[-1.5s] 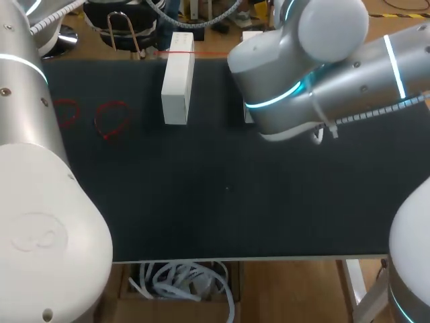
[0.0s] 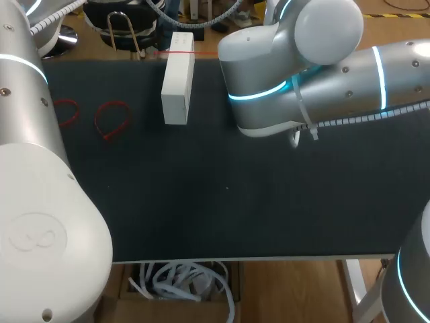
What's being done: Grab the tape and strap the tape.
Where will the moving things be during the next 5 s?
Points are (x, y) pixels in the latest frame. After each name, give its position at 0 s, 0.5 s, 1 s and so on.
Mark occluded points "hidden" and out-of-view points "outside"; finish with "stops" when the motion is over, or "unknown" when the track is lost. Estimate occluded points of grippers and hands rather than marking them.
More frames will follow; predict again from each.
robot's right gripper: (292, 12) (288, 13) (287, 13) (284, 16) (280, 17) (279, 15) (278, 14) (275, 15) stops

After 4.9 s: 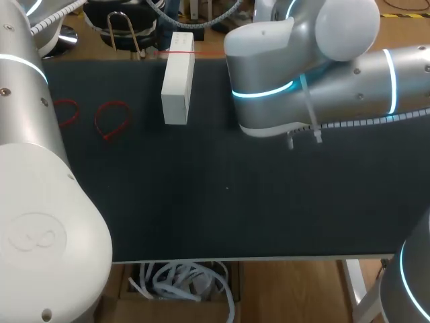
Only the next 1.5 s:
robot's right gripper: (271, 14) (275, 16) (294, 26) (318, 21)

